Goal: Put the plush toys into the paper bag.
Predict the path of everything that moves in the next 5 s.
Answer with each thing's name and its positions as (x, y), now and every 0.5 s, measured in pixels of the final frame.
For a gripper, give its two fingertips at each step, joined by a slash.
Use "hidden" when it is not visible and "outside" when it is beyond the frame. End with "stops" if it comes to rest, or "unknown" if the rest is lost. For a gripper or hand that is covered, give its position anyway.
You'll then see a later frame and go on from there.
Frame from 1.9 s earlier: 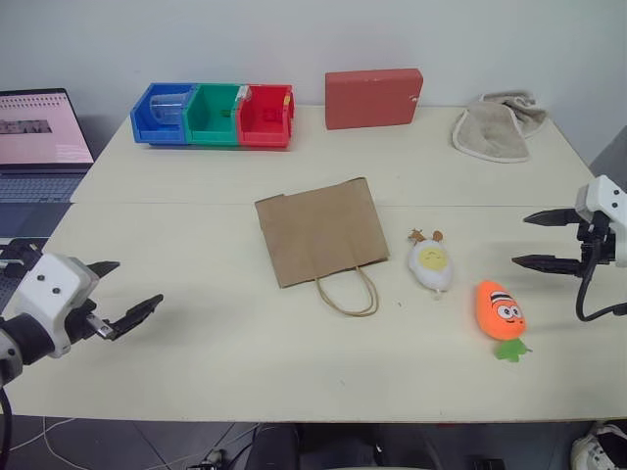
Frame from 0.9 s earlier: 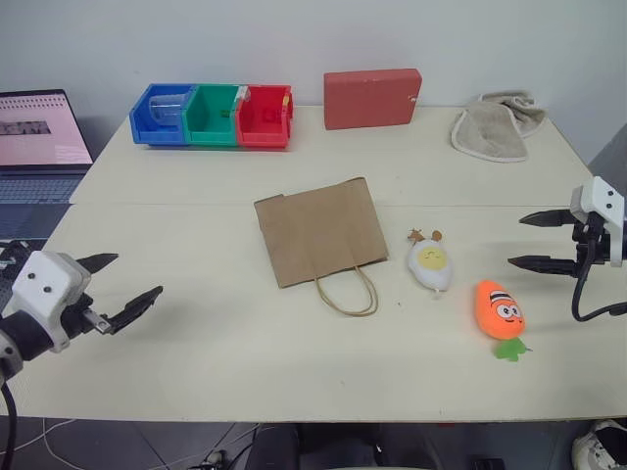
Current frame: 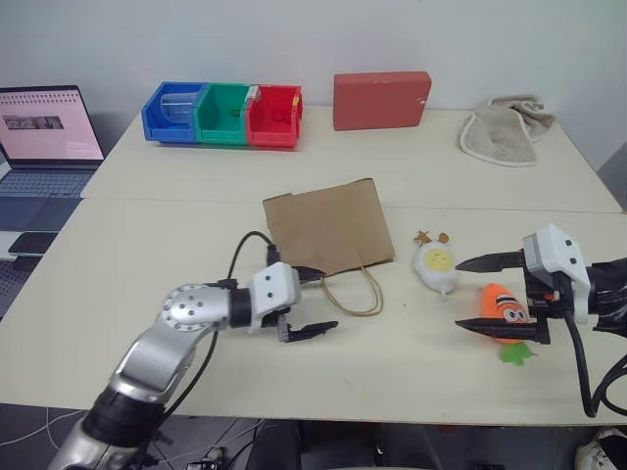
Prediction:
brown paper bag: (330, 234) (330, 234) (331, 236) (332, 234) (333, 230) (335, 226) (326, 213) (323, 214) (327, 222) stops
left gripper: (326, 274)/(339, 323) (360, 281)/(365, 318) (364, 303)/(365, 313) (363, 284)/(364, 288) (362, 248)/(363, 252) (360, 196)/(362, 201) (344, 108)/(347, 114) (342, 151)/(344, 156) (347, 180)/(348, 184) (350, 192)/(351, 196) (352, 192)/(353, 196)
right gripper: (455, 267)/(455, 322) (448, 283)/(445, 339) (441, 289)/(436, 344) (401, 286)/(396, 323) (350, 267)/(347, 277) (341, 263)/(337, 267) (339, 263)/(335, 267) (333, 256)/(330, 260) (389, 244)/(374, 284) (436, 254)/(426, 299) (438, 263)/(438, 280)

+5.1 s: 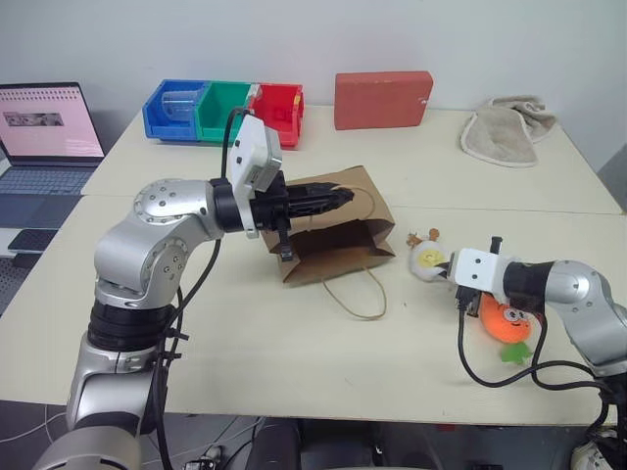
white and yellow egg plush toy: (431, 259) (389, 271) (340, 248) (341, 236) (334, 244) (332, 249) (332, 249) (332, 249) (332, 249) (330, 241) (325, 229)
orange carrot plush toy: (507, 321) (507, 321) (507, 321) hidden (507, 321) (507, 321) (489, 317) (441, 305) (394, 294) (362, 265) (350, 236)
left gripper: (353, 192)/(354, 196) (354, 185)/(355, 189) (358, 190)/(359, 194) (357, 199)/(359, 203) (360, 200)/(361, 204) (363, 204)/(365, 208) (363, 205)/(365, 209) (364, 202)/(366, 206) (364, 200)/(366, 204) (361, 201)/(362, 205) (359, 207)/(361, 211)
right gripper: (436, 264)/(438, 274) (405, 270)/(409, 283) (353, 249)/(351, 258) (349, 238)/(345, 249) (369, 240)/(361, 282) (457, 284)/(449, 333) (493, 299)/(478, 335) (451, 296)/(440, 322) (409, 292)/(402, 308) (374, 268)/(367, 280) (353, 241)/(346, 251)

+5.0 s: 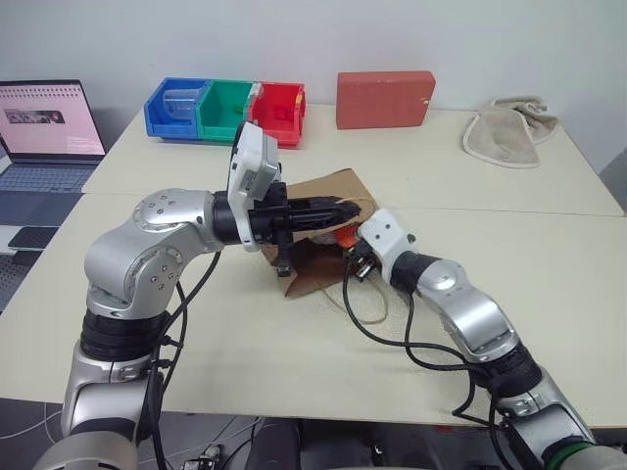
brown paper bag: (324, 232) (324, 232) (325, 233) (326, 233) (323, 233) (323, 233) (325, 231) (336, 229) (356, 255) (369, 255) (376, 248)
orange carrot plush toy: (350, 236) (355, 242) (358, 244) (362, 246) (359, 246) (359, 247) (365, 242) (376, 232) (382, 240) (389, 237) (394, 230)
left gripper: (359, 207)/(361, 211) (360, 206)/(362, 210) (362, 206)/(364, 210) (364, 206)/(366, 210) (362, 206)/(364, 210) (362, 206)/(363, 210) (354, 196)/(356, 200) (346, 174)/(348, 178) (362, 151)/(364, 155) (370, 147)/(374, 159) (367, 139)/(376, 165)
right gripper: (353, 241)/(346, 251) (361, 242)/(341, 258) (375, 247)/(355, 283) (386, 259)/(372, 313) (393, 280)/(370, 313) (377, 286)/(372, 292) (387, 279)/(383, 283) (409, 259)/(406, 263) (441, 233)/(438, 238) (444, 216)/(438, 223) (447, 197)/(436, 207)

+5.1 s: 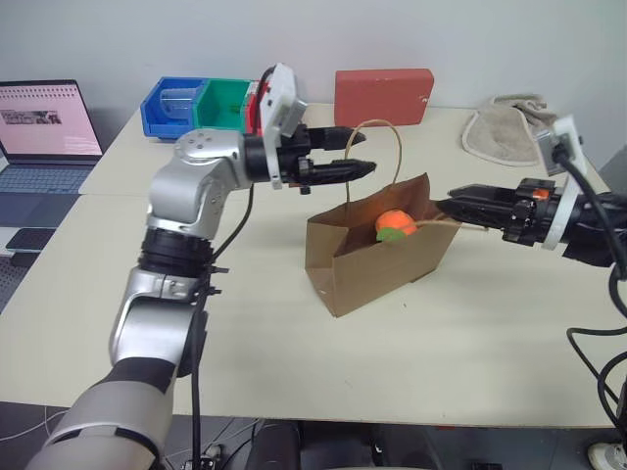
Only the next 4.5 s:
brown paper bag: (377, 247) (378, 247) (378, 247) (380, 247) (383, 247) (384, 246) (388, 245) (389, 248) stops
orange carrot plush toy: (395, 228) (395, 229) (395, 229) (397, 229) (399, 229) (399, 230) (401, 231) (406, 236) (412, 241) (409, 241)
left gripper: (366, 137)/(376, 166) (304, 169)/(323, 209) (300, 210)/(318, 249) (318, 218)/(336, 257) (331, 229)/(347, 272) (336, 237)/(352, 267) (339, 241)/(343, 245) (339, 238)/(343, 240) (340, 229)/(345, 240) (335, 221)/(341, 246)
right gripper: (448, 193)/(436, 204) (504, 173)/(483, 204) (486, 219)/(478, 273) (454, 239)/(452, 298) (448, 247)/(447, 307) (438, 244)/(433, 308) (434, 238)/(426, 303) (459, 237)/(443, 302) (490, 237)/(468, 300) (488, 235)/(465, 297)

